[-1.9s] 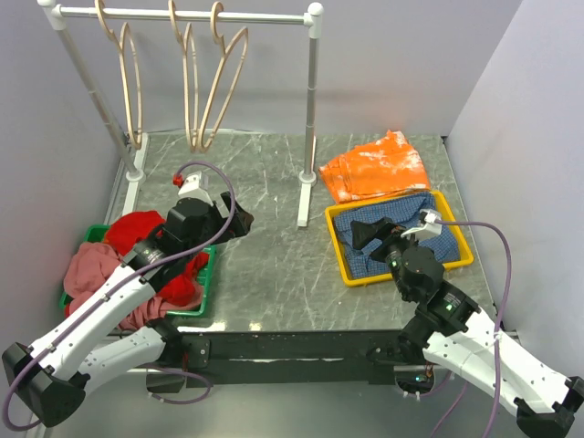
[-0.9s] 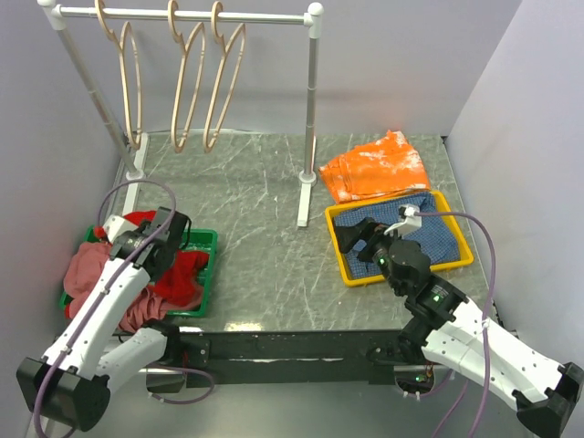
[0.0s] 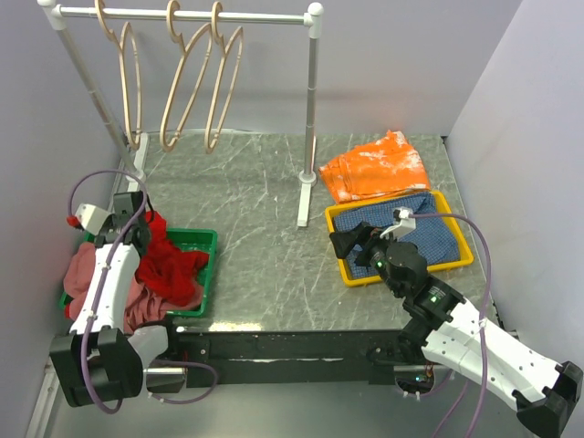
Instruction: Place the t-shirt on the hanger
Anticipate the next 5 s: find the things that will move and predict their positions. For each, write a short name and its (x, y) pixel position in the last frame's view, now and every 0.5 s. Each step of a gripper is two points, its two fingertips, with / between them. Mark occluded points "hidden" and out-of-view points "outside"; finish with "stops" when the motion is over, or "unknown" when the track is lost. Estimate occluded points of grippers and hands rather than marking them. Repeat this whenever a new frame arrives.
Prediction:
red t-shirt: (161, 258) (149, 246) (120, 214) (154, 223) (160, 231) (167, 204) (180, 172) (214, 176) (240, 227) (261, 270) (259, 262)
pink garment: (120, 290) (124, 293) (118, 307) (78, 350) stops
plain orange garment: hidden hidden (118, 275) (103, 352) stops
robot's left gripper: (130, 244)/(132, 239) (103, 194)/(103, 194) (47, 127)/(47, 127) (134, 108)/(134, 108) (133, 155)/(133, 155) (132, 98)/(132, 98) (145, 61)/(145, 61) (195, 49)/(195, 49) (293, 230)/(293, 230) (252, 248)/(252, 248) (243, 241)/(243, 241)
robot's right gripper: (332, 233)/(356, 237) (330, 231)/(355, 235) (320, 215)/(344, 214) (279, 227)/(300, 218) (272, 235)/(295, 223) (269, 228)/(293, 215) (270, 213)/(295, 200) (285, 202)/(312, 191) (311, 227)/(338, 224) (306, 256)/(327, 255) (303, 278)/(323, 277)

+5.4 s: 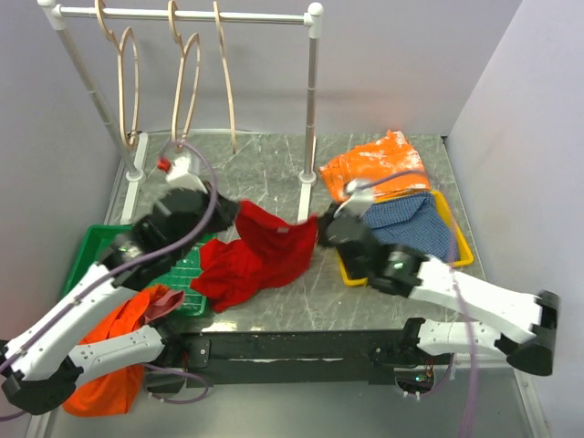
red t-shirt: (256, 256) (273, 241) (288, 254) (291, 258) stops
beige hanger: (226, 83) (227, 83) (227, 83) (228, 83) (228, 83) (228, 83) (227, 83) (226, 82) (215, 82) (213, 100) (227, 156)
robot's left gripper: (238, 205)/(238, 205) (209, 116)/(209, 116) (241, 227)/(241, 227) (238, 238)/(251, 237) (201, 126)/(227, 121) (229, 92)/(263, 87) (217, 91)/(246, 87) (230, 100)/(234, 99) (221, 95)/(223, 94) (206, 110)/(208, 110) (201, 179)/(202, 179)
robot's right gripper: (319, 218)/(319, 218) (375, 110)/(375, 110) (335, 204)/(335, 204) (325, 233)/(325, 233) (324, 234)/(324, 234) (322, 233)/(322, 233) (322, 233)/(322, 233) (322, 232)/(322, 232) (322, 232)/(322, 232) (323, 230)/(323, 230) (328, 220)/(328, 220)

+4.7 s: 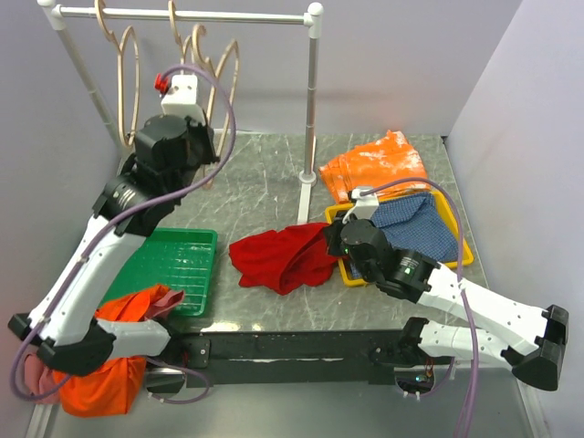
red t-shirt: (292, 259) (296, 254) (298, 250) (298, 250) (299, 250) (299, 249) (300, 247) (303, 247) (303, 252) stops
beige hanger: (214, 109) (234, 178) (248, 239) (253, 240) (258, 241) (265, 240) (274, 240) (297, 239) (313, 246) (323, 243) (328, 242)
robot's left gripper: (209, 130)/(211, 130) (201, 207)/(203, 208) (214, 259)/(215, 260) (220, 261)/(221, 263) (220, 258)/(221, 260) (219, 258)/(221, 259) (238, 257)/(239, 258) (260, 249)/(261, 251) (282, 252)/(283, 253) (292, 251)/(293, 252) (298, 251)/(299, 252)
robot's right gripper: (325, 228)/(325, 228) (329, 210)/(329, 210) (328, 202)/(328, 202) (333, 198)/(333, 198) (337, 205)/(337, 205) (337, 205)/(337, 205) (320, 199)/(320, 199) (312, 177)/(312, 177) (327, 206)/(336, 206) (329, 221)/(349, 218) (314, 217)/(335, 214)

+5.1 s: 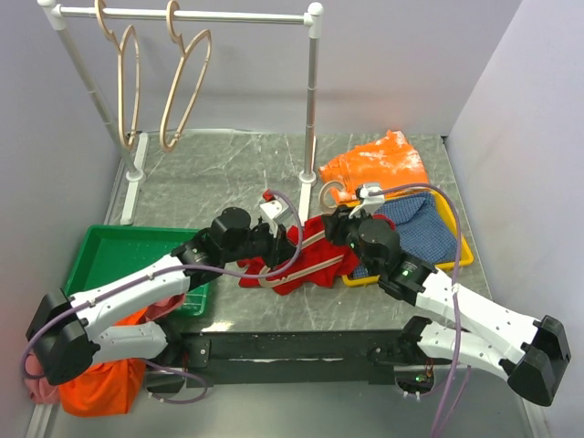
red t-shirt: (308, 254) (308, 254) (308, 254) (308, 254) (308, 254) (308, 255) (308, 256) (305, 255) (301, 250) (297, 251) (295, 254)
beige hanger: (329, 242) (331, 243) (332, 244) (333, 243) (335, 243) (339, 239) (343, 232) (346, 223) (348, 211) (336, 217) (310, 233)
robot's left gripper: (299, 251)/(300, 252) (293, 242)/(308, 256) (254, 211)/(274, 213) (279, 251)/(293, 251) (296, 266)/(296, 266) (279, 258)/(279, 258) (260, 256)/(260, 256) (248, 240)/(248, 240) (242, 236)/(242, 236) (252, 236)/(252, 236) (235, 229)/(235, 229)
robot's right gripper: (321, 216)/(332, 215) (331, 216)/(331, 216) (339, 217)/(339, 217) (344, 219)/(344, 219) (345, 220)/(345, 220) (356, 213)/(356, 213) (362, 209)/(362, 209) (366, 202)/(366, 202) (371, 192)/(371, 192) (365, 195)/(365, 195) (363, 201)/(363, 201)

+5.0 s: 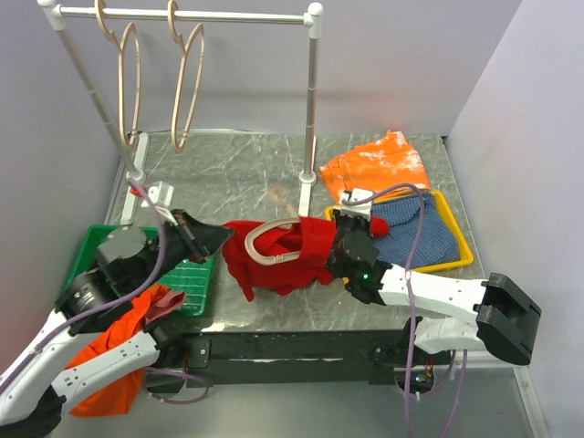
red t-shirt: (295, 254) (295, 263) (296, 273) (296, 275) (296, 273) (304, 266) stops
beige hanger: (308, 234) (303, 248) (297, 263) (297, 266) (299, 257) (314, 241) (329, 228) (332, 224) stops
robot's left gripper: (234, 229)/(234, 229) (241, 279)/(241, 279) (246, 289)/(246, 289) (246, 287)/(246, 287) (246, 282)/(246, 282) (239, 268)/(239, 268) (243, 262)/(243, 262) (248, 258)/(260, 257) (267, 274)/(281, 276) (278, 268)/(288, 269) (280, 270)/(289, 271)
robot's right gripper: (364, 200)/(364, 200) (309, 198)/(323, 195) (266, 240)/(279, 230) (269, 253)/(283, 242) (281, 247)/(284, 245) (311, 201)/(316, 200) (330, 207)/(336, 206) (341, 199)/(346, 199) stops

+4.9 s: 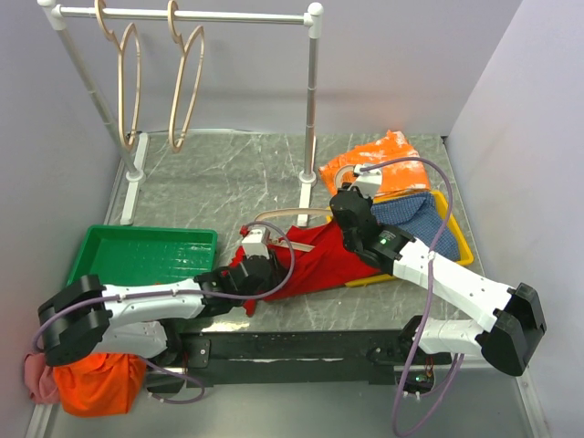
red t-shirt: (307, 264) (310, 260) (312, 256) (318, 243) (323, 223) (308, 222) (311, 221) (304, 231) (311, 216) (329, 190) (308, 228)
beige hanger: (334, 223) (338, 220) (343, 219) (347, 211) (343, 190) (332, 181) (332, 178) (326, 186) (343, 165) (375, 132) (333, 162)
robot's left gripper: (279, 270)/(286, 270) (279, 263)/(279, 263) (253, 240)/(253, 240) (248, 218)/(248, 218) (251, 179)/(251, 179) (251, 181)/(252, 181) (241, 184)/(241, 184) (269, 193)/(277, 201) (232, 148)/(264, 161) (198, 137)/(220, 148) (238, 195)/(259, 213)
robot's right gripper: (343, 199)/(349, 199) (346, 198)/(351, 199) (355, 187)/(361, 189) (358, 187)/(364, 188) (340, 143)/(348, 144) (312, 152)/(320, 151) (322, 143)/(329, 141) (303, 159)/(310, 157) (332, 133)/(338, 132) (376, 84)/(383, 84) (336, 124)/(342, 123)

